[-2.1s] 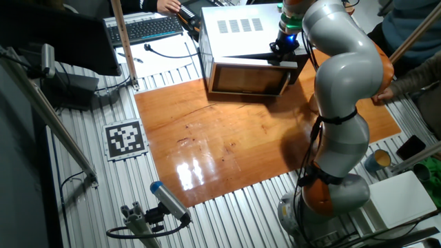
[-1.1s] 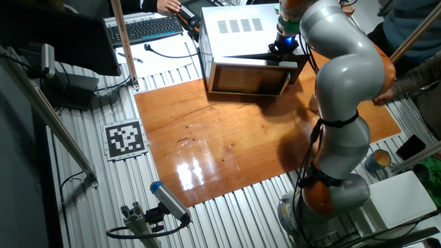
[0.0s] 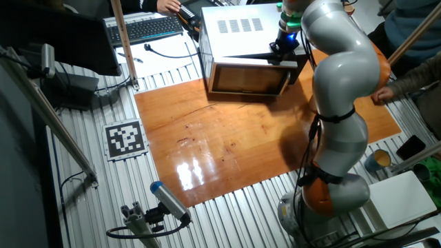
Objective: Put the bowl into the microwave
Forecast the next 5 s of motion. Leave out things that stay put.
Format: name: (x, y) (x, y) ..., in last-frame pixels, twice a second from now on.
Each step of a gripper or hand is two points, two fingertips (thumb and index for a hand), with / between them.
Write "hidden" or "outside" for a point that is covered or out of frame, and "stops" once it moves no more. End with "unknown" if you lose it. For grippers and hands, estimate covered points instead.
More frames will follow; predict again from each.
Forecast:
hand on the right: (373, 98)/(374, 103) (358, 90)/(355, 92) (343, 82)/(336, 80) (327, 74)/(318, 68) (319, 76)/(300, 66) (315, 77)/(294, 69) (314, 79)/(292, 71) (312, 83)/(292, 72) (312, 84)/(293, 73) outside outside
gripper: (279, 59)/(279, 59) (279, 59)/(279, 59) (279, 59)/(279, 59) (281, 57)/(281, 57) (283, 54)/(283, 54) (284, 53)/(284, 53) (284, 53)/(284, 53) (285, 54)/(285, 54) (284, 57)/(284, 57) (283, 62)/(283, 62) (279, 70)/(279, 70)

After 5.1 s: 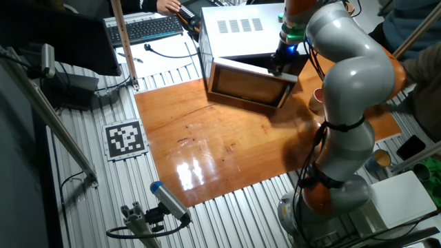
microwave door: (251, 83) (251, 83) (251, 83) (251, 83) (250, 87) (249, 91) (248, 92) (249, 90) (250, 88) stops
gripper: (279, 70)/(279, 70) (280, 66)/(280, 66) (281, 64)/(281, 64) (278, 72)/(278, 72) (274, 78)/(274, 78) (273, 81)/(273, 81) (270, 85)/(270, 85) (271, 82)/(271, 82) (276, 72)/(276, 72) (276, 72)/(276, 72) (273, 81)/(273, 81)

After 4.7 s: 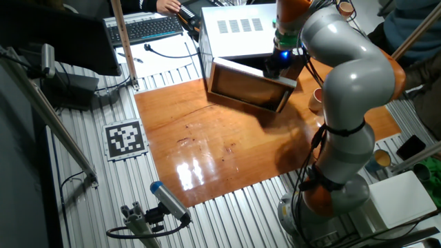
microwave door: (251, 85) (250, 87) (250, 88) (249, 89) (248, 91) (247, 93) (247, 94) (246, 94) (242, 97) (237, 101) (234, 104)
hand on the right: outside outside outside outside outside outside outside (411, 80)/(411, 86) (412, 86)/(412, 92) (414, 93)/(413, 100) (415, 99)/(414, 107)
gripper: (275, 74)/(275, 74) (273, 82)/(273, 82) (275, 77)/(275, 77) (274, 79)/(274, 79) (271, 86)/(271, 86) (271, 89)/(271, 89) (272, 88)/(272, 88) (271, 89)/(271, 89) (264, 95)/(264, 95) (255, 101)/(255, 101) (258, 94)/(258, 94)

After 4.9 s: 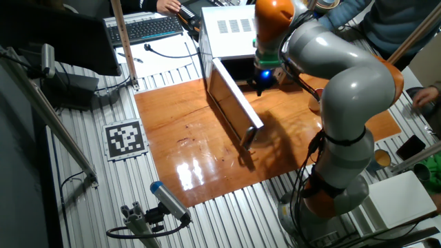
cream mug with red interior: (319, 100) (319, 100) (319, 100) (319, 100) (319, 100) (319, 100) (319, 100) (319, 100) (320, 100) (319, 104) (308, 109)
hand on the left: (176, 12)/(180, 9) (176, 12)/(180, 9) (176, 12)/(180, 9) (176, 12)/(180, 9) (176, 12)/(180, 9) (177, 15)/(184, 15) (180, 24)/(189, 28) (180, 29)/(190, 32) (164, 16)/(174, 16) (152, 14)/(161, 12) (151, 18)/(160, 17)
hand on the right: (415, 99)/(413, 107) (416, 100)/(414, 108) (417, 102)/(416, 110) (416, 102)/(416, 110) (416, 100)/(415, 108) (420, 97)/(418, 105) (424, 95)/(422, 103) outside outside (328, 107)/(321, 114) (314, 114)/(305, 122)
gripper: (257, 96)/(257, 96) (259, 92)/(259, 92) (254, 99)/(254, 99) (252, 100)/(252, 100) (258, 92)/(258, 92) (269, 90)/(269, 90) (274, 89)/(274, 89) (271, 87)/(271, 87) (275, 89)/(275, 89) (283, 93)/(283, 93) (285, 94)/(285, 94)

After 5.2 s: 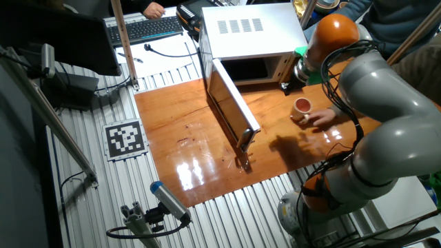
hand on the right: (309, 116)/(299, 123) (303, 115)/(294, 121) (303, 115)/(298, 119) (313, 112)/(307, 116) (314, 102)/(308, 106) (331, 107)/(326, 116) outside outside (314, 39)/(309, 44) (322, 40)/(316, 45) (331, 41)/(325, 46)
gripper: (285, 94)/(285, 94) (283, 92)/(283, 92) (281, 92)/(281, 92) (277, 89)/(280, 88) (273, 86)/(274, 86) (275, 87)/(275, 87) (274, 88)/(274, 88) (275, 89)/(275, 89) (275, 87)/(275, 87) (267, 84)/(267, 84) (256, 84)/(256, 84)

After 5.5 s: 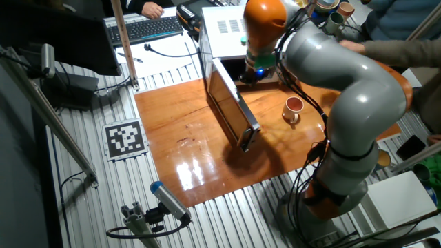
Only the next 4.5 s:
hand on the right: (341, 42)/(334, 47) outside outside outside outside (309, 39)/(304, 45) outside (296, 34)/(291, 43) stops
gripper: (251, 86)/(251, 86) (262, 86)/(262, 86) (263, 86)/(263, 86) (263, 86)/(263, 86) (264, 85)/(265, 85) (272, 87)/(278, 85) (281, 90)/(287, 88) (287, 90)/(292, 88) (284, 91)/(290, 89) (283, 91)/(289, 89)

